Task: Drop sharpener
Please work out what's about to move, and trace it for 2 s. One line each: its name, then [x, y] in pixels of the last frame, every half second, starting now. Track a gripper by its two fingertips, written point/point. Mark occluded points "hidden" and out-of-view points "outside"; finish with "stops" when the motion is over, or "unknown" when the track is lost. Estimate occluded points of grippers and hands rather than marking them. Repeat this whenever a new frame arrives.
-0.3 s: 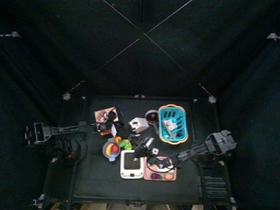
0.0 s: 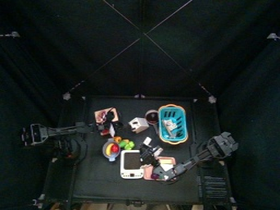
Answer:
right gripper: [142, 150]/[153, 142] [145, 150]/[156, 139] stops

